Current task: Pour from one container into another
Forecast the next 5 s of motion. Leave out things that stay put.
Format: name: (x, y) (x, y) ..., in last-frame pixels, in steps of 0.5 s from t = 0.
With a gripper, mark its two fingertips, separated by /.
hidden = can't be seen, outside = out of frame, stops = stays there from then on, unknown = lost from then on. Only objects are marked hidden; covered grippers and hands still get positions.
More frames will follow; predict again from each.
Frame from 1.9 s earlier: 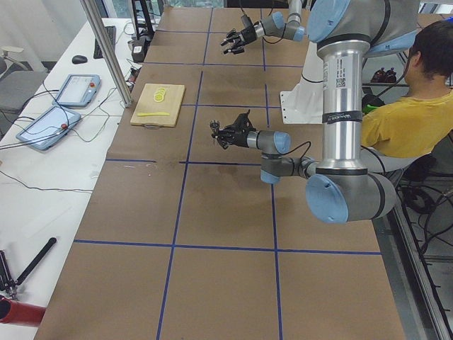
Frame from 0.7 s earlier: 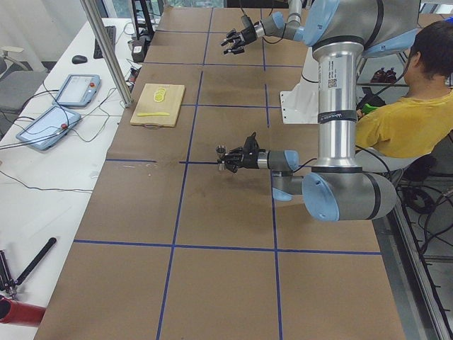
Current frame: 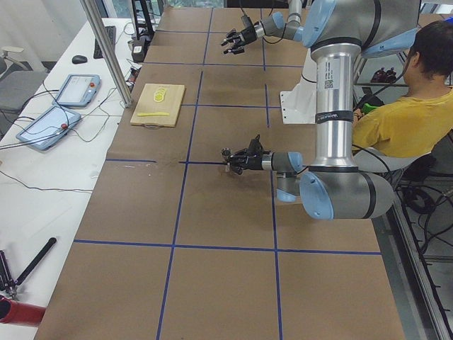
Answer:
robot's left gripper: (224, 162)/(225, 159) (225, 162)/(227, 159) (227, 161)/(228, 158) (227, 161)/(228, 158) (227, 162)/(228, 159) (227, 162)/(228, 159) (227, 163)/(228, 160) (226, 164)/(228, 159) (225, 166)/(229, 157) (224, 165)/(228, 150) (223, 154)/(228, 138)

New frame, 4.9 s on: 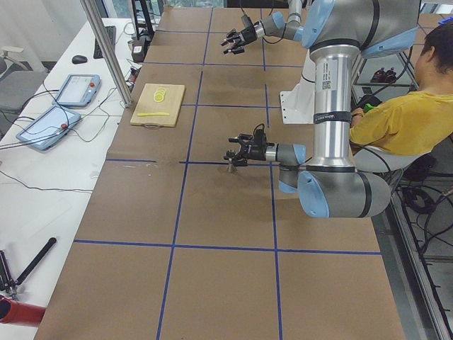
robot's left gripper: (223, 157)/(228, 141) (223, 140)/(229, 125) (211, 133)/(220, 119) (185, 134)/(199, 125) (155, 147)/(174, 140) (119, 171)/(143, 166) (113, 231)/(137, 215) (163, 248)/(172, 221) (194, 251)/(198, 223) (198, 245)/(203, 220) (200, 243)/(208, 219)

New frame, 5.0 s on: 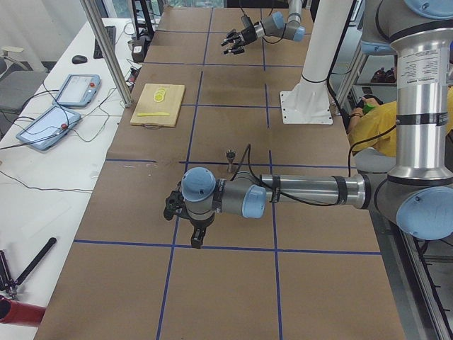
small clear glass cup: (227, 47) (228, 47) (229, 48) (232, 50) (235, 52) (236, 54) (236, 56) stops
robot's right gripper: (221, 51)/(218, 45) (222, 50)/(220, 45) (224, 48)/(223, 44) (227, 52)/(226, 48) (230, 55)/(229, 50) (231, 58)/(230, 53) (231, 60)/(230, 56) stops

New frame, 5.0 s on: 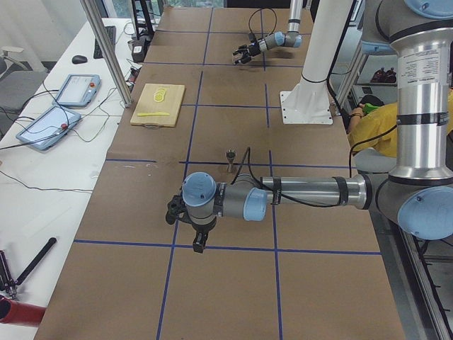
robot's left gripper: (202, 247)/(210, 222) (202, 247)/(210, 222) (202, 247)/(210, 222) (202, 247)/(210, 222) (202, 246)/(210, 222) (202, 247)/(210, 222) (203, 247)/(210, 223) (203, 247)/(210, 223) (201, 244)/(209, 220) (198, 242)/(206, 218) (196, 240)/(205, 216)
robot's right gripper: (232, 62)/(231, 55) (232, 60)/(230, 52) (231, 58)/(229, 50) (220, 50)/(219, 42) (209, 41)/(207, 32) (213, 22)/(211, 14) (222, 5)/outside (230, 6)/(229, 1) stops

